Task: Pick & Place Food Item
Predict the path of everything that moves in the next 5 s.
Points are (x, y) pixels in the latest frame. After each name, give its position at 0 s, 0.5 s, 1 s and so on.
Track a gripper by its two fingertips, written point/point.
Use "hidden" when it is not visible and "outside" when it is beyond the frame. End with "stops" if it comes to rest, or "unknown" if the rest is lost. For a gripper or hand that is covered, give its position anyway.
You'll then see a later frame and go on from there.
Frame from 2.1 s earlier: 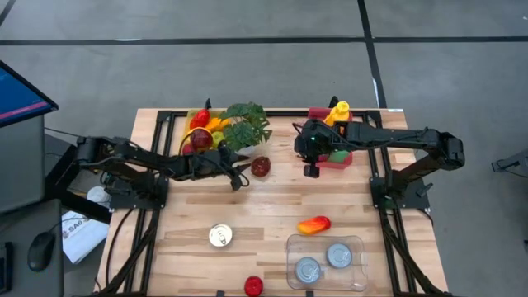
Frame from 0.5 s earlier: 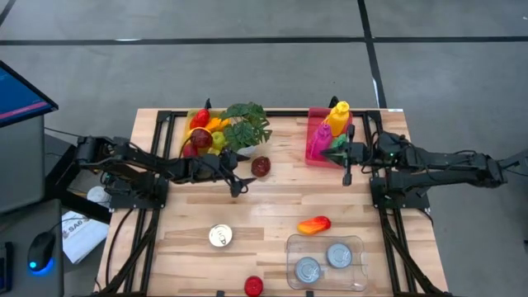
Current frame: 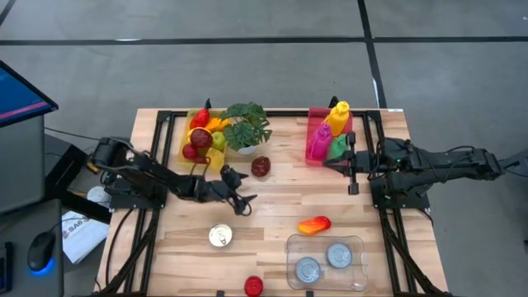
robot's left gripper: (248, 176)/(256, 195) (246, 174)/(257, 190) (251, 166)/(264, 180) (252, 162)/(265, 176) (255, 158)/(268, 171) (256, 159)/(266, 169) stops

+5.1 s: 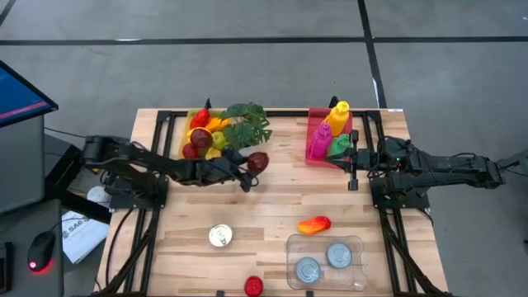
dark red apple: (257, 163) (235, 152) (212, 141) (206, 135) (212, 131) (218, 128) stops
robot's left gripper: (252, 159)/(261, 170) (225, 167)/(234, 176) (199, 142)/(212, 149) (200, 128)/(215, 132) (204, 121)/(218, 125) (210, 123)/(224, 127) (208, 122)/(226, 128) (206, 118)/(225, 123) (206, 118)/(222, 124) (217, 138)/(229, 148) (227, 167)/(233, 180)

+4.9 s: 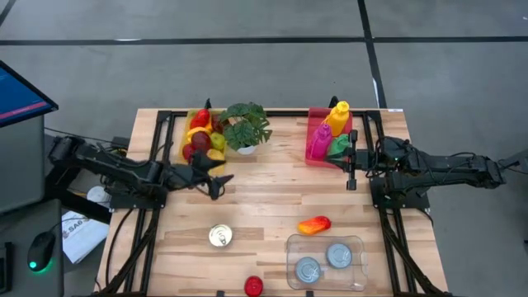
robot's left gripper: (226, 162)/(233, 174) (228, 176)/(232, 190) (228, 175)/(232, 189) (228, 175)/(232, 189) (228, 175)/(232, 189) (229, 178)/(232, 192) (229, 207)/(229, 219) (225, 224)/(225, 233) (225, 227)/(225, 231) (241, 209)/(241, 209) (237, 216)/(237, 216)

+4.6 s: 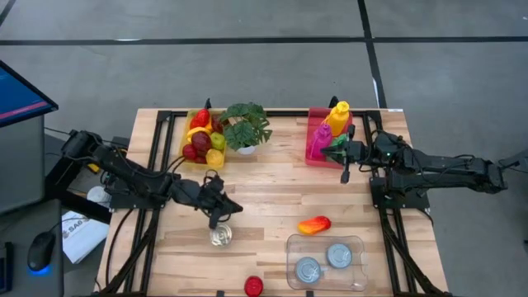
pull-tab tin can with blue label: (220, 236) (220, 236) (220, 236) (219, 236) (230, 214) (237, 200) (238, 201) (239, 200) (242, 197) (244, 195) (247, 189)
robot's left gripper: (243, 208)/(243, 209) (234, 218)/(234, 218) (219, 223)/(219, 223) (217, 227)/(217, 227) (227, 208)/(227, 208) (241, 185)/(241, 185) (240, 190)/(240, 190) (229, 210)/(229, 210) (233, 218)/(233, 218) (237, 207)/(237, 207) (238, 206)/(238, 206)

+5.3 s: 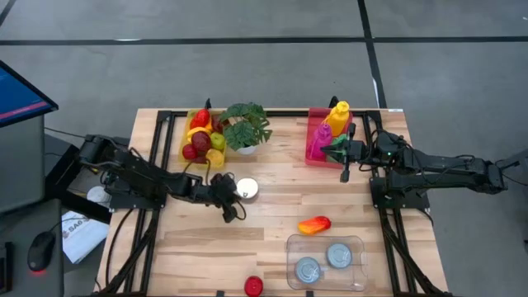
pull-tab tin can with blue label: (247, 189) (247, 189) (243, 188) (240, 188) stops
robot's left gripper: (240, 199)/(240, 199) (239, 187)/(239, 187) (236, 187)/(236, 187) (234, 188)/(234, 188) (229, 190)/(229, 190) (229, 189)/(229, 189) (229, 189)/(229, 189) (230, 188)/(230, 188) (229, 189)/(229, 189) (236, 183)/(236, 185) (240, 172)/(243, 187)

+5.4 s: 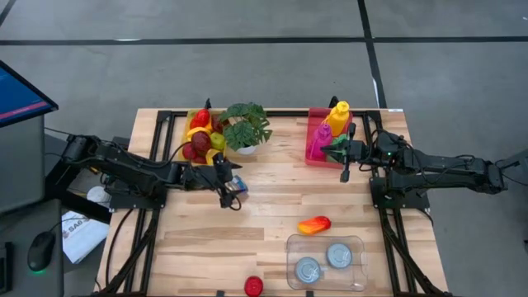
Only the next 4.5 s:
pull-tab tin can with blue label: (238, 186) (238, 186) (238, 187) (238, 189) (238, 190) (240, 191) (245, 191) (247, 191) stops
robot's left gripper: (241, 168)/(246, 189) (241, 163)/(247, 185) (244, 168)/(245, 190) (243, 178)/(242, 199) (238, 181)/(237, 202) (238, 181)/(238, 201) (239, 184)/(239, 204) (247, 182)/(248, 201) stops
robot's right gripper: (319, 149)/(320, 148) (319, 149)/(320, 148) (319, 149)/(320, 148) (316, 149)/(316, 148) (310, 145)/(310, 144) stops

